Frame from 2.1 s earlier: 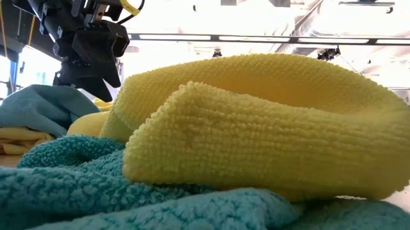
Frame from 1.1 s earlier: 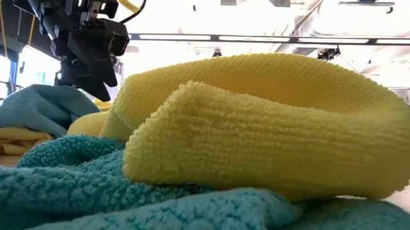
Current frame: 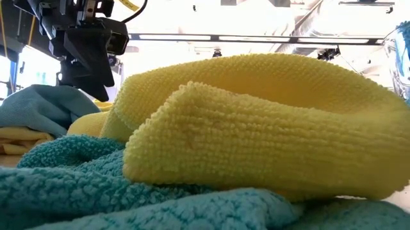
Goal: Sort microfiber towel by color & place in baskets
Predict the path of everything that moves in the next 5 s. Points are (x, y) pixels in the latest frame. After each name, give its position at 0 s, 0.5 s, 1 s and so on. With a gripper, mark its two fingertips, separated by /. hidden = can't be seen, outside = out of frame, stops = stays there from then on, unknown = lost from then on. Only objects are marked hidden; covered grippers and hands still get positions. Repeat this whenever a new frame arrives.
yellow microfiber towel: (256, 127) (256, 127) (256, 127) (256, 127) (256, 127) (256, 127) (248, 120) (207, 90) (165, 59) (118, 59) (125, 74)
robot's left gripper: (105, 99)/(110, 87) (100, 98)/(102, 84) (113, 78)/(112, 62) (151, 30)/(152, 14) (192, 46)/(195, 36) (224, 101)/(224, 95) (229, 140)/(228, 137) (216, 54)/(216, 54) outside (124, 7)/(124, 7) (144, 39)/(144, 39)
robot's right gripper: outside outside (271, 42)/(285, 47) (274, 80)/(278, 85) (308, 79)/(309, 85) (323, 90)/(322, 94) (327, 93)/(325, 97) (325, 92)/(323, 96) (322, 91)/(321, 95) (310, 89)/(312, 93) (304, 88)/(308, 91)

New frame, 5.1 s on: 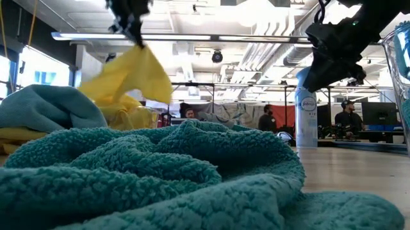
yellow microfiber towel: (128, 78) (124, 93) (123, 86) (120, 80) (113, 79) (114, 91) (117, 105) (118, 107) (119, 109) stops
robot's left gripper: (141, 49)/(141, 49) (100, 79)/(100, 79) (129, 70)/(129, 70) (137, 45)/(137, 45) (109, 46)/(109, 46) (117, 51)/(117, 51) (121, 109)/(121, 109) (113, 136)/(116, 136) (115, 126)/(122, 125) (124, 91)/(130, 89) (117, 96)/(123, 96)

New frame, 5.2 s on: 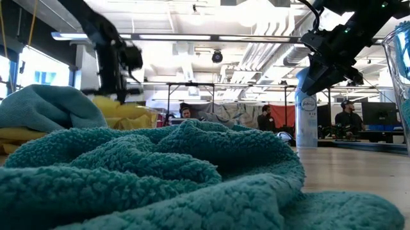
robot's left gripper: (111, 118)/(117, 118) (111, 132)/(117, 132) (116, 110)/(124, 109) (112, 86)/(120, 83) (107, 84)/(116, 81) (120, 63)/(127, 60) (113, 58)/(119, 57) (115, 63)/(117, 61) (84, 74)/(82, 73) (53, 70)/(50, 68) (51, 66)/(48, 63)
robot's right gripper: (302, 91)/(306, 94) (302, 91)/(306, 94) (302, 91)/(306, 94) (302, 91)/(306, 94) (302, 92)/(306, 94) (303, 92)/(307, 95) (304, 92)/(307, 95) (279, 50)/(279, 56) (243, 41)/(245, 48) (195, 21)/(199, 48) (176, 174)/(181, 159)

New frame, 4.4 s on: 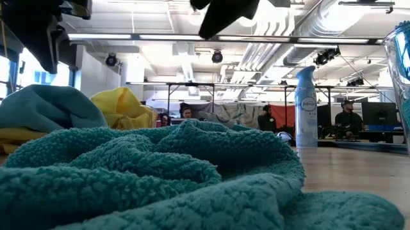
fluffy teal towel: (183, 184) (183, 184) (181, 185) (194, 156) (277, 78) hidden hidden hidden (406, 83) (404, 83) (402, 83)
clear plastic basket: (400, 89) (400, 89) (400, 89) (400, 89) (400, 89) (400, 89) (400, 89) (399, 91) (395, 100) (394, 103) (394, 103)
robot's left gripper: (56, 72)/(52, 70) (51, 66)/(48, 63) (53, 66)/(50, 63) (53, 66)/(49, 63) (55, 66)/(52, 63) (55, 66)/(52, 63) (55, 66)/(53, 63) (55, 66)/(53, 63) (55, 66)/(53, 63) (63, 66)/(62, 63) (64, 66)/(61, 63)
robot's right gripper: (198, 11)/(205, 38) (177, 144)/(180, 137) (184, 208)/(186, 190) (189, 161)/(189, 160) (257, 12)/(258, 12) outside outside outside outside outside outside

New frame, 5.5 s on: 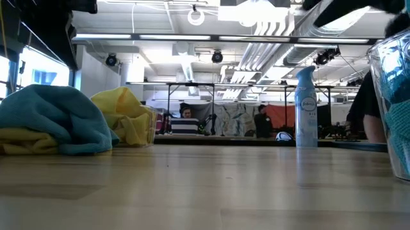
blue microfiber towel: (55, 118) (55, 118) (56, 122) (77, 89) (174, 59) (205, 51) (249, 43) (311, 35) hidden hidden hidden
robot's left gripper: (77, 68)/(75, 67) (65, 78)/(63, 76) (59, 104)/(58, 105) (107, 37)/(107, 37) outside outside outside outside outside (183, 5)/outside (183, 6)/outside
robot's right gripper: (308, 11)/(318, 26) (259, 55)/(270, 65) (242, 42)/(252, 54) (215, 10)/(224, 24) outside outside outside outside outside outside outside

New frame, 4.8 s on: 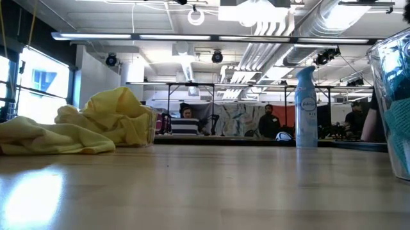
robot's left gripper: (183, 6)/outside (182, 5)/outside (182, 5)/outside (182, 5)/outside (182, 5)/outside (183, 7)/outside (181, 11)/(184, 0) (174, 12)/(177, 2) (174, 11)/(177, 1) (175, 12)/(177, 2) (154, 23)/(152, 17)

